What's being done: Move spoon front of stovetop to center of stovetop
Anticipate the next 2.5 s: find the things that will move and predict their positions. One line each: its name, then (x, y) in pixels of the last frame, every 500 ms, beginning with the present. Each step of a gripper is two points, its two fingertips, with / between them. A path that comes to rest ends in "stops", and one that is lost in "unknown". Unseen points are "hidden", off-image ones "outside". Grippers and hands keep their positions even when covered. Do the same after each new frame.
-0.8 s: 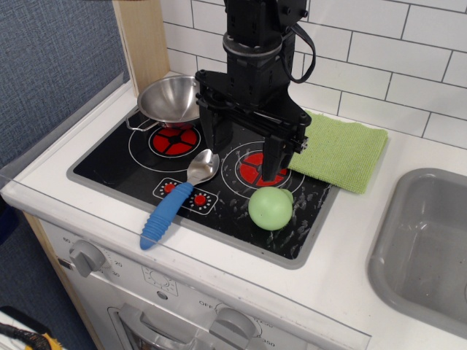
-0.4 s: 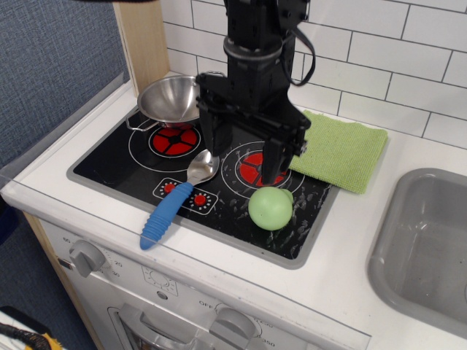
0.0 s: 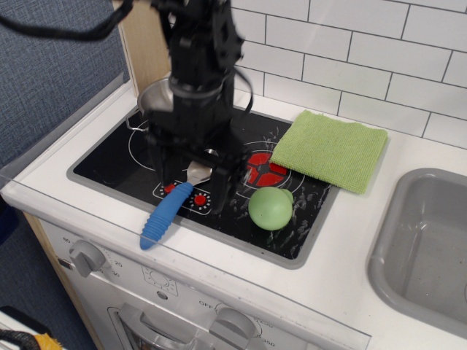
blue-handled spoon: (180, 196) (180, 196) (181, 197) (193, 189) (233, 136) (233, 134)
black robot gripper: (163, 187)/(217, 212) (146, 214)/(197, 234) (139, 232)/(181, 246) (154, 224)/(182, 233) (196, 168)/(225, 174) (197, 163)/(225, 169)

